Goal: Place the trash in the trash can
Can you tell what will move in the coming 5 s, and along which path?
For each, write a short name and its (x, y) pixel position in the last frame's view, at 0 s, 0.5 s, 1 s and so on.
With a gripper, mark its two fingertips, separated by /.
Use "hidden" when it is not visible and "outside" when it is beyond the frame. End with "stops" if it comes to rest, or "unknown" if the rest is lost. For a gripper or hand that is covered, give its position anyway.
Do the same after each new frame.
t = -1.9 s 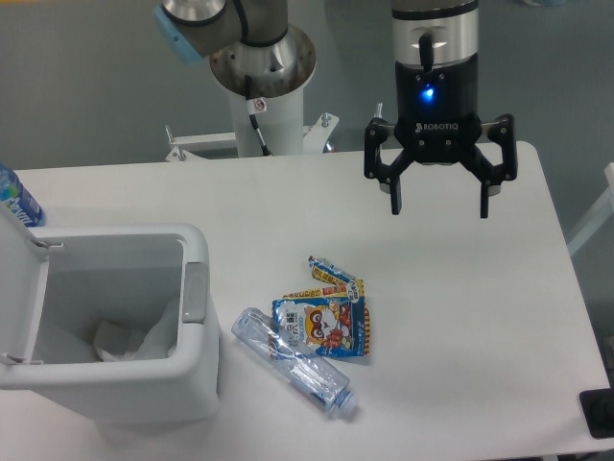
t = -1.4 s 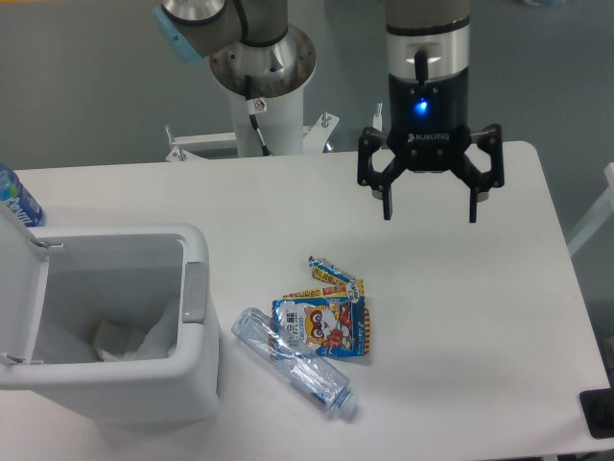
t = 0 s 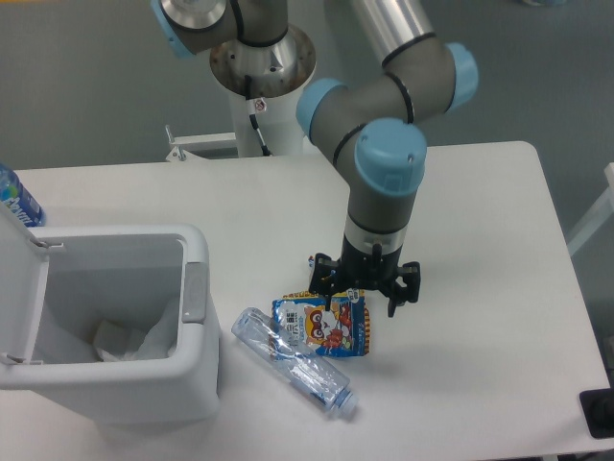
colorful snack wrapper: (325, 319) (325, 319) (325, 319) (325, 319) (324, 319) (319, 318) (322, 300) (341, 270) (334, 276) (323, 287) (187, 286)
clear plastic bottle: (295, 362) (295, 362) (295, 362) (295, 362) (294, 362) (292, 365) (299, 357) (307, 350) stops
gripper: (389, 317)/(330, 311) (395, 295)/(342, 292) (383, 301)/(332, 297) (381, 299)/(330, 296) (374, 301)/(335, 299) (359, 300)/(349, 299) (359, 274)/(359, 274) (376, 240)/(376, 240) (400, 236)/(400, 236) (371, 232)/(371, 232) (238, 216)/(238, 216)

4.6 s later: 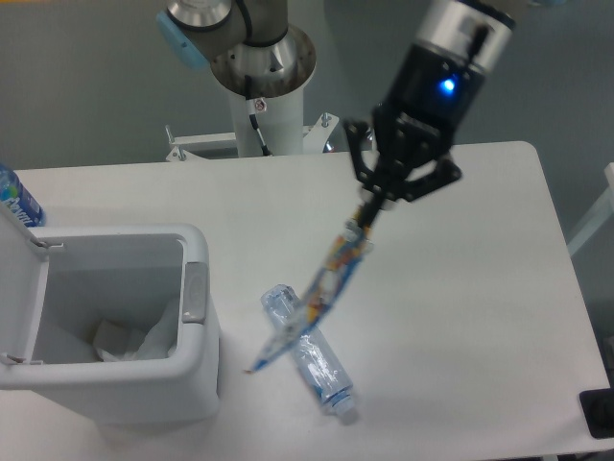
colorful snack wrapper: (322, 288) (170, 286) (115, 265) (111, 271) (112, 292) (104, 312) (101, 324) (101, 323) (117, 311) (129, 320) (137, 332)
gripper: (357, 224)/(357, 224) (224, 217)/(224, 217) (149, 216)/(149, 216) (161, 216)/(161, 216) (155, 248)/(155, 248) (140, 268)/(140, 268) (137, 277)/(137, 277) (134, 273)/(130, 271) (164, 280)/(104, 239) (178, 273)/(114, 232) (232, 263)/(156, 233)

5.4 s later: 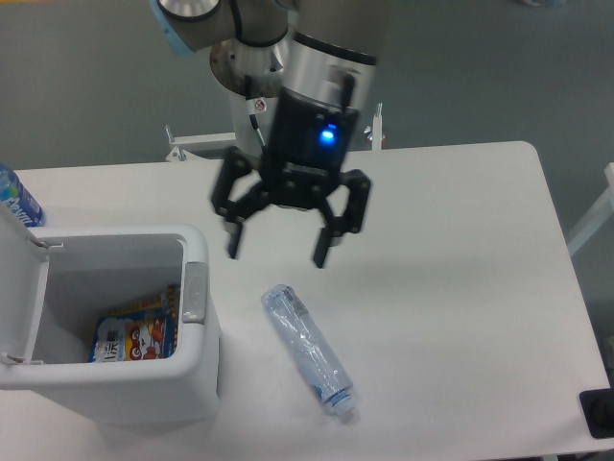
gripper: (314, 262)/(235, 254) (364, 304)/(304, 318) (351, 323)/(300, 342) (349, 334)/(299, 353) (345, 351)/(295, 369) (348, 351)/(298, 369) (346, 354)/(296, 372) (348, 352)/(300, 371) (341, 355)/(304, 369) stops

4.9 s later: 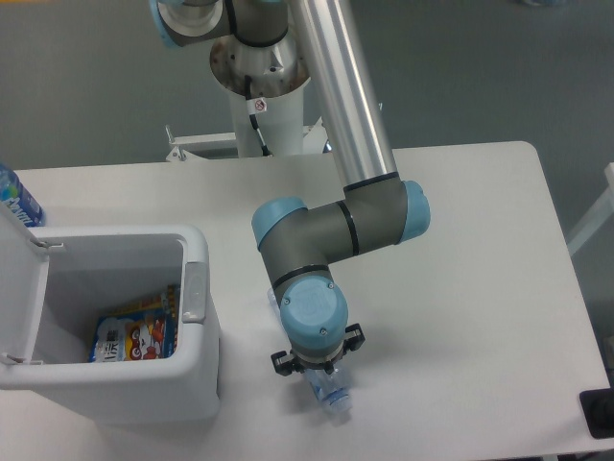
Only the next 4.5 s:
clear plastic bottle: (311, 349) (314, 345) (369, 366) (410, 370) (335, 327) (222, 316) (133, 319) (116, 318) (81, 321) (77, 320)
gripper: (338, 354)/(304, 367) (343, 353)/(306, 366) (403, 368)/(363, 386) (451, 366)/(400, 381) (406, 314)/(335, 309) (229, 329)/(155, 312) (153, 334)/(86, 315) (143, 330)/(80, 311) (155, 317)/(70, 288) (259, 292)/(163, 269)

